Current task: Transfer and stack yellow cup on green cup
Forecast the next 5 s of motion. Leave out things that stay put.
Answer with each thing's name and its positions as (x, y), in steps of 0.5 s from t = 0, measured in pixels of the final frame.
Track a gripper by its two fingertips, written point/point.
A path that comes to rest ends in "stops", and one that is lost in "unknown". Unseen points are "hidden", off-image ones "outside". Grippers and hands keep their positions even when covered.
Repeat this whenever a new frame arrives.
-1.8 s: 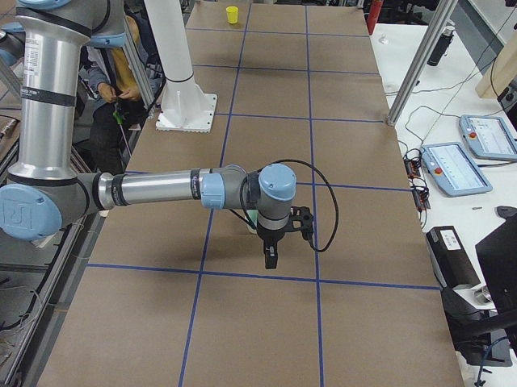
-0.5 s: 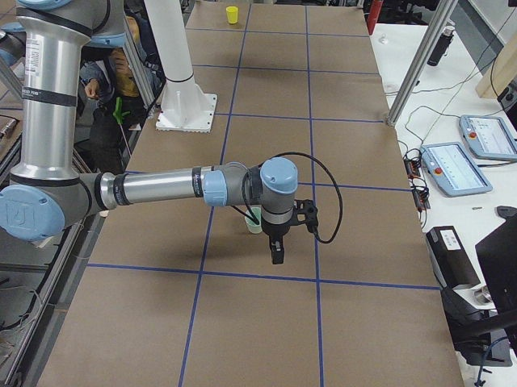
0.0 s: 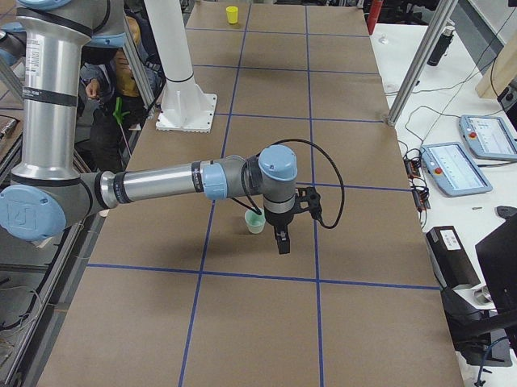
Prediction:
robot's left gripper: outside outside outside outside outside outside outside outside outside (233, 3)/(244, 3) (229, 8)/(239, 6)

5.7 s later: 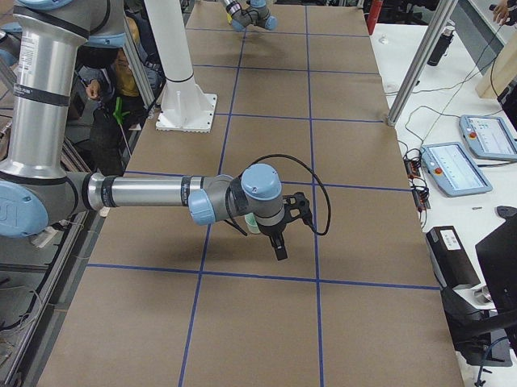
robot's left gripper: (231, 14)/(242, 12) (232, 17)/(242, 14) (231, 19)/(240, 15) (228, 17)/(237, 13) (225, 15)/(234, 10) (225, 14)/(234, 11) (226, 12)/(233, 11) (229, 5)/(237, 5) outside outside outside

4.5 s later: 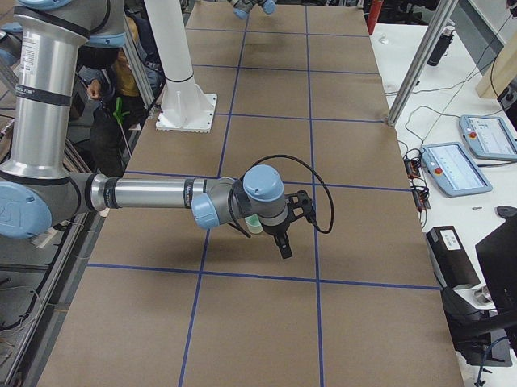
robot's left gripper: outside outside outside outside outside outside outside outside/(312, 2) (310, 0)/(308, 7) (306, 8)/(299, 11) (303, 9)/(293, 11)

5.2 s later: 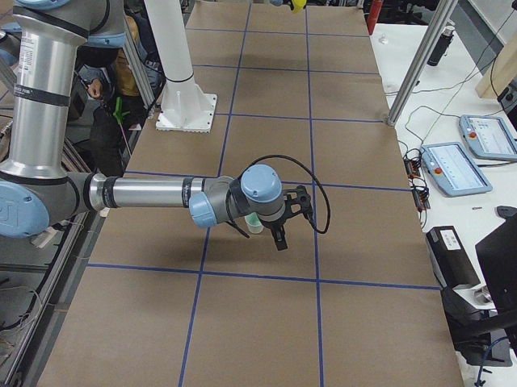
yellow cup: (298, 3) (290, 18) (283, 33) (285, 43) (287, 49) hidden hidden (287, 68) stops
robot's left gripper: (304, 9)/(293, 11) (295, 25)/(282, 25) (288, 42)/(275, 40) (291, 56)/(277, 54) (296, 60)/(282, 58) (298, 66)/(284, 65) (299, 70)/(285, 70) (294, 74)/(280, 75) stops
robot's right gripper: (276, 216)/(283, 243) (279, 204)/(284, 230) (286, 182)/(290, 209) (301, 149)/(304, 175) (304, 112)/(306, 136) (297, 85)/(298, 107) (290, 68)/(289, 88) (285, 61)/(284, 79) (285, 59)/(283, 77) (283, 64)/(281, 81) (283, 67)/(282, 83)

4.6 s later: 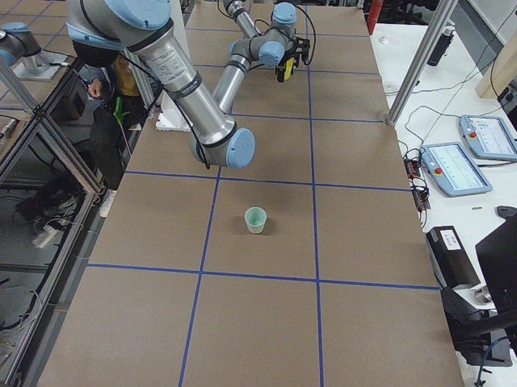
yellow cup: (285, 69) (283, 69) (282, 69) (284, 71) (285, 73) (293, 81) (311, 99) (319, 118) (315, 138) (310, 158) (305, 169)
robot's left gripper: (291, 75)/(277, 75) (291, 74)/(277, 74) (288, 75)/(274, 75) (287, 75)/(270, 74) (292, 74)/(273, 74) (293, 74)/(274, 74) (295, 73)/(276, 74) (307, 70)/(288, 72) (328, 59)/(311, 64) (332, 51)/(320, 58) (327, 37)/(320, 46)
robot's right gripper: (283, 65)/(281, 82) (283, 68)/(282, 82) (283, 73)/(282, 75) (282, 76)/(282, 77) (281, 75)/(281, 76) (290, 82)/(290, 83) (311, 100)/(311, 101) (324, 128)/(324, 129) (320, 154)/(320, 155) (313, 166)/(313, 167) (308, 174)/(308, 174)

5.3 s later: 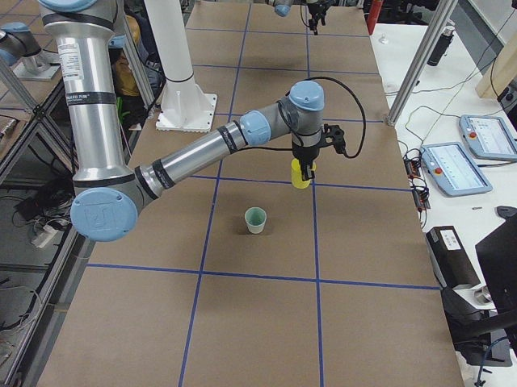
yellow cup: (302, 173) (301, 175) (299, 177) (298, 178) (284, 184) (274, 192) (266, 201) (258, 211) (257, 214) (256, 216) (255, 219)
robot's left gripper: (324, 25)/(316, 35) (314, 8)/(308, 18) outside/(297, 7) outside/(286, 2) outside/(281, 0) stops
robot's right gripper: (305, 179)/(305, 179) (303, 181)/(303, 182) (302, 183)/(302, 184) (301, 184)/(302, 185) (292, 189)/(292, 190) (267, 203)/(267, 204) (263, 212)/(263, 213) (260, 213)/(260, 214) (258, 217)/(258, 218) (259, 212)/(260, 223) (262, 210)/(263, 234)

